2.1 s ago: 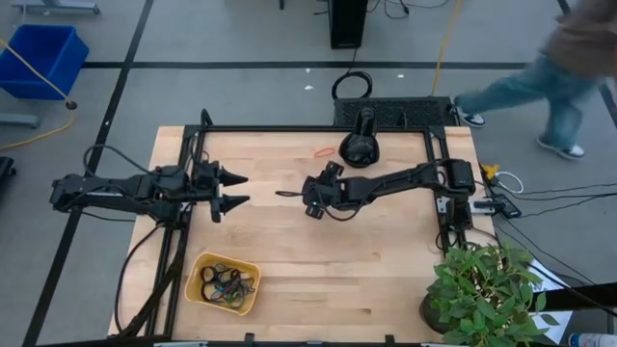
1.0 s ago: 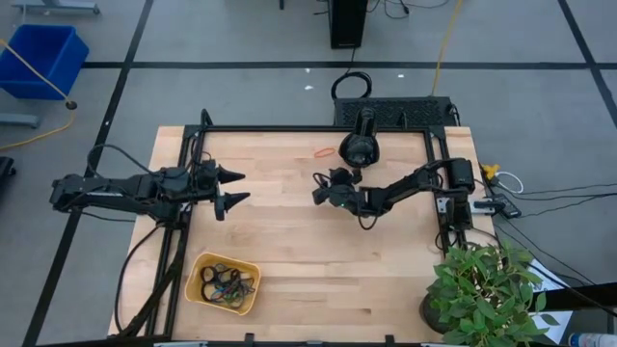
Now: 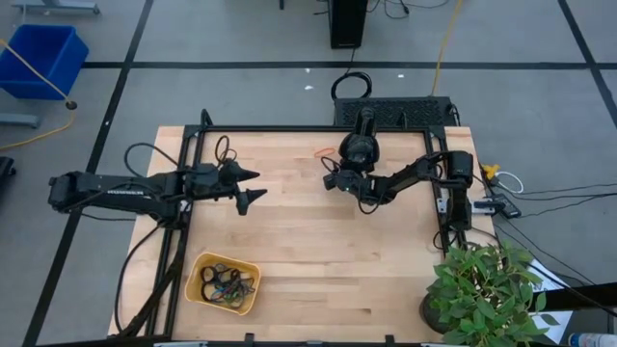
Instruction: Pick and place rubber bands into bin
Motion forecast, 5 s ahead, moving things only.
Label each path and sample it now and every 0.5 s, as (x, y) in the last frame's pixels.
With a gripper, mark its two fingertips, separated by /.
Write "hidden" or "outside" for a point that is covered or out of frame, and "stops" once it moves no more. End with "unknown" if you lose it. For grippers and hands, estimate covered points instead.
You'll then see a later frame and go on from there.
black desk lamp: (360, 142) (367, 137) (368, 138) (374, 138) (390, 140) (399, 141) stops
robot's left gripper: (260, 175)/(267, 191) (260, 173)/(267, 188) (260, 173)/(267, 187) (260, 174)/(267, 188) (260, 175)/(268, 189) (261, 174)/(268, 188) (261, 175)/(268, 188) (261, 175)/(268, 189) (261, 172)/(269, 186) (259, 168)/(268, 181) (258, 166)/(267, 178)
robot's right gripper: (331, 161)/(341, 157) (338, 151)/(348, 148) (341, 154)/(352, 151) (345, 162)/(355, 158) (366, 164)/(377, 161) (360, 166)/(370, 162) (322, 177)/(329, 167) (328, 159)/(332, 148) (329, 159)/(331, 149) (324, 156)/(326, 146) (327, 154)/(329, 144)

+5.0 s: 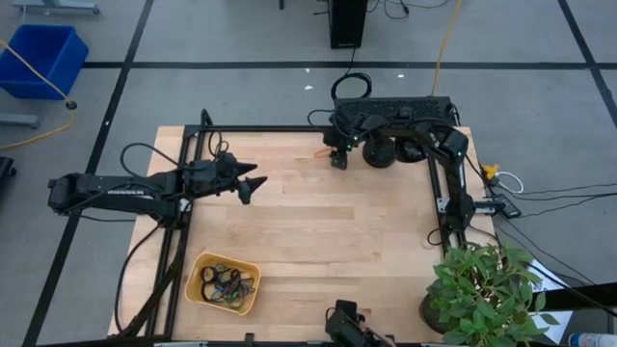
orange rubber band: (325, 152) (324, 152) (324, 149) (319, 140) (296, 167) (299, 189) stops
robot's left gripper: (258, 166)/(267, 178) (258, 166)/(267, 177) (258, 166)/(267, 177) (259, 165)/(268, 176) (263, 168)/(270, 181) (279, 190)/(281, 210) (295, 189)/(299, 207) (299, 189)/(299, 208) (303, 186)/(303, 205) (304, 194)/(304, 196) (304, 195)/(304, 195)
robot's right gripper: (327, 154)/(329, 144) (330, 156)/(331, 151) (332, 151)/(332, 151) (321, 139)/(321, 139) (303, 162)/(303, 162) (304, 184)/(304, 184) (307, 193)/(307, 193) stops

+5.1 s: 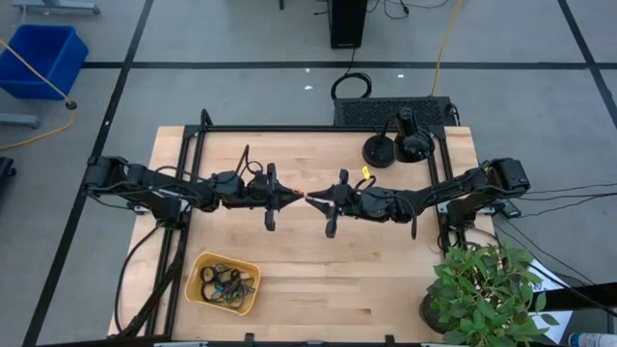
orange rubber band: (299, 194) (278, 202) (243, 246) (228, 275) (222, 288) stops
robot's left gripper: (304, 195)/(304, 195) (290, 201)/(290, 202) (245, 250)/(245, 250) (226, 266)/(226, 266) (224, 272)/(224, 274) (225, 271)/(224, 277) (219, 266)/(217, 279) (236, 220)/(236, 233) (236, 186)/(236, 199) (211, 169)/(211, 181) (227, 182)/(227, 193)
robot's right gripper: (307, 197)/(308, 193) (311, 202)/(315, 186) (318, 186)/(324, 172) (323, 176)/(330, 164) (323, 176)/(330, 164) (323, 178)/(329, 166) (323, 178)/(329, 166) (333, 172)/(339, 160) (362, 172)/(368, 159) (383, 178)/(387, 166) (388, 183)/(391, 171)

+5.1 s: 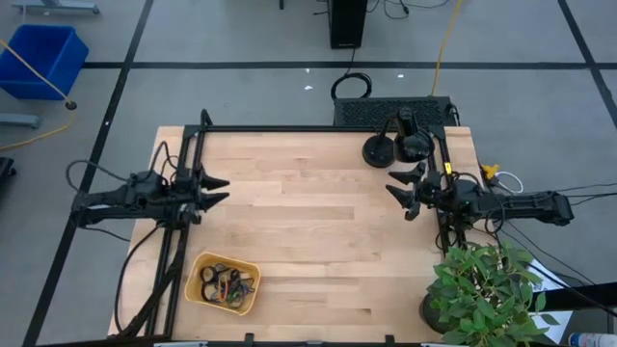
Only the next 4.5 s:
robot's left gripper: (230, 183)/(230, 194) (240, 189)/(240, 199) stops
robot's right gripper: (388, 184)/(391, 172) (390, 184)/(393, 172) (385, 190)/(388, 178) (382, 195)/(386, 183) (382, 195)/(386, 183) (382, 194)/(386, 182) (386, 190)/(390, 179) stops

